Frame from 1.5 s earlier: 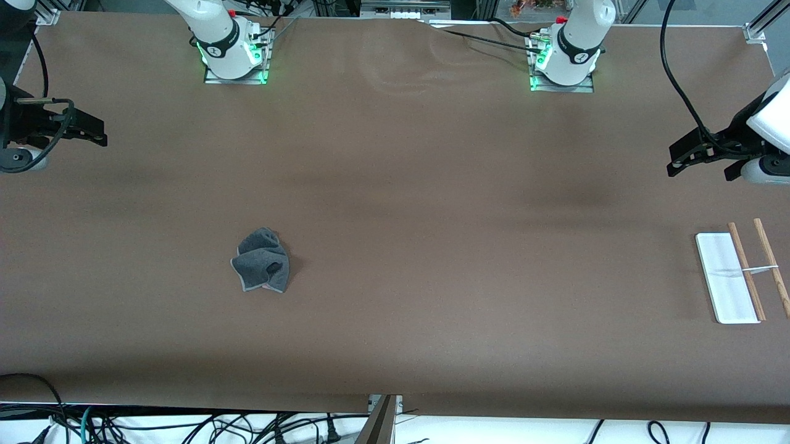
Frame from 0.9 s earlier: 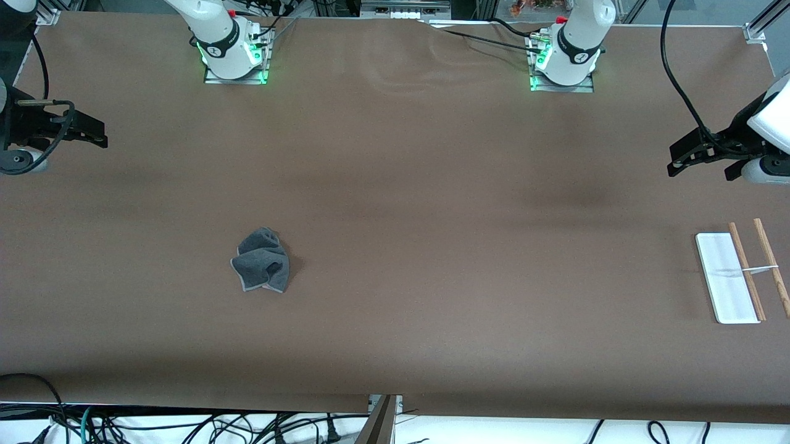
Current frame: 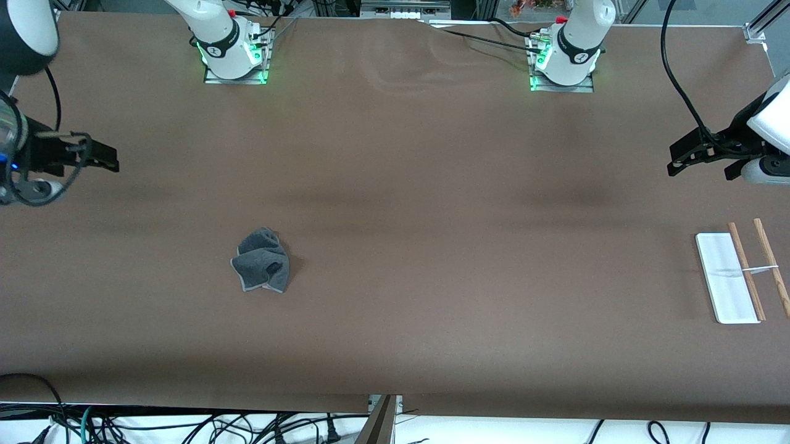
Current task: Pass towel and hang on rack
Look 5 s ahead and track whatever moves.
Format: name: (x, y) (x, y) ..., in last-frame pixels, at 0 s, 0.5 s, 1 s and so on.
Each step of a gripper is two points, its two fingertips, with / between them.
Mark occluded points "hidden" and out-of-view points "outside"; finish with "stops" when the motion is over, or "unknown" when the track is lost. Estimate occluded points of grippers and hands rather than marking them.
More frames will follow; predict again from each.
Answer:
grey towel with red underside: (262, 260) (262, 260) (262, 260) (262, 260) (262, 260) (262, 260) (262, 260) (262, 260) (291, 265) (324, 270) (386, 237)
robot's right gripper: (63, 170)/(114, 166) (108, 219)/(153, 213) (173, 260)/(211, 251) (206, 284)/(239, 270) (215, 289)/(247, 273) (222, 290)/(253, 274) (230, 289)/(250, 278) (242, 284)/(245, 283) (259, 287)/(259, 287) (302, 262)/(302, 262) (367, 222)/(368, 222)

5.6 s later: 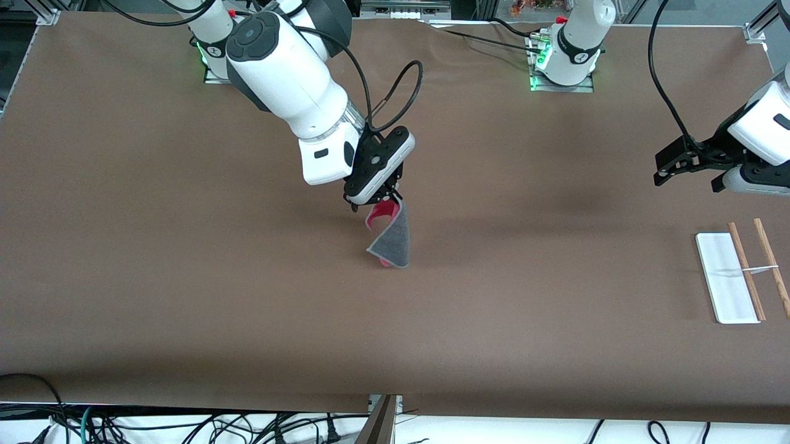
grey towel with red underside: (389, 234) (414, 219) (417, 216) (422, 213) (428, 210) (435, 207) (441, 203) (445, 199) (444, 198) stops
robot's left gripper: (658, 180)/(710, 186) (610, 172)/(659, 182) (583, 183)/(625, 200) (536, 195)/(568, 218) (503, 212)/(524, 243) (475, 228)/(491, 261) (454, 227)/(463, 260) (459, 225)/(460, 258) (457, 217)/(457, 251) (445, 205)/(443, 240) (440, 211)/(438, 228)
robot's right gripper: (395, 201)/(396, 200) (409, 189)/(409, 188) (413, 186)/(413, 185) (419, 183)/(420, 182) (424, 180)/(425, 179) (442, 167)/(442, 167) (452, 162)/(452, 162) stops

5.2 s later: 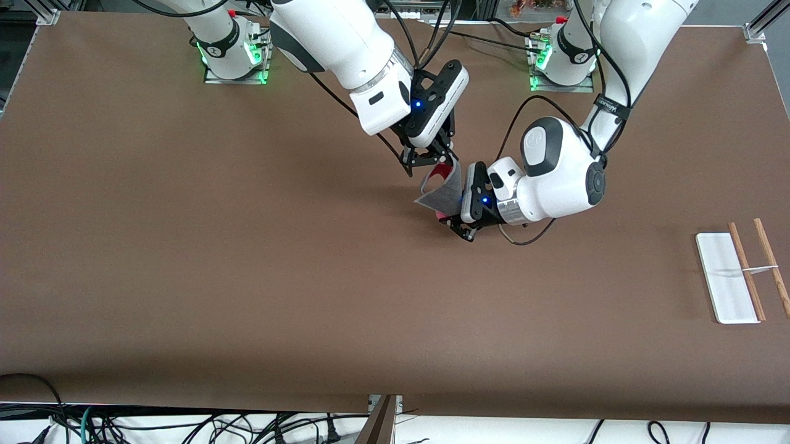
grey towel with red underside: (442, 192) (451, 199) (465, 209) (516, 230) (615, 234) (676, 246) (728, 255) (750, 254) (753, 249) (749, 252) (745, 255)
robot's left gripper: (443, 216)/(442, 222) (463, 222)/(463, 222) (477, 221)/(477, 222) (527, 218)/(527, 219) (622, 223)/(622, 224) (694, 234)/(694, 235) (742, 251)/(742, 251) (777, 248)/(777, 249) outside outside outside
robot's right gripper: (452, 164)/(452, 163) (452, 164)/(452, 163) (448, 170)/(454, 160) (426, 191)/(452, 152) (367, 212)/(400, 177) (238, 243)/(280, 220) (97, 226)/(148, 217) (29, 167)/(83, 166) (19, 150)/(73, 151) (23, 151)/(77, 150) (26, 154)/(80, 152)

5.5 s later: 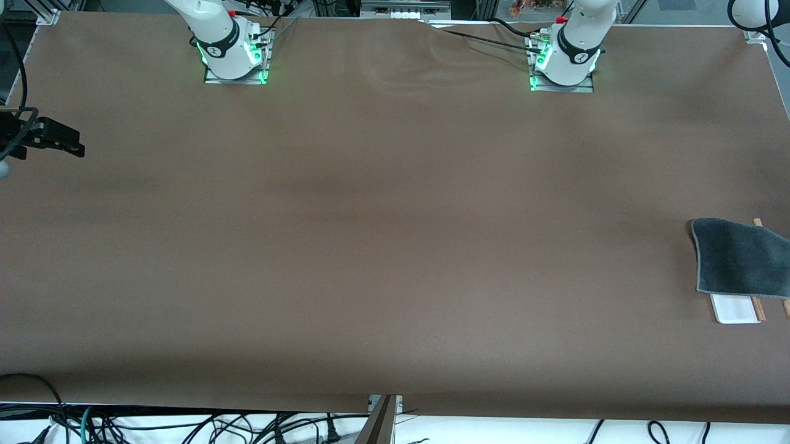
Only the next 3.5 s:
robot's left gripper: outside outside outside outside (737, 220)/outside (690, 180)/(741, 192) (687, 167)/(737, 171) (687, 168)/(737, 170)

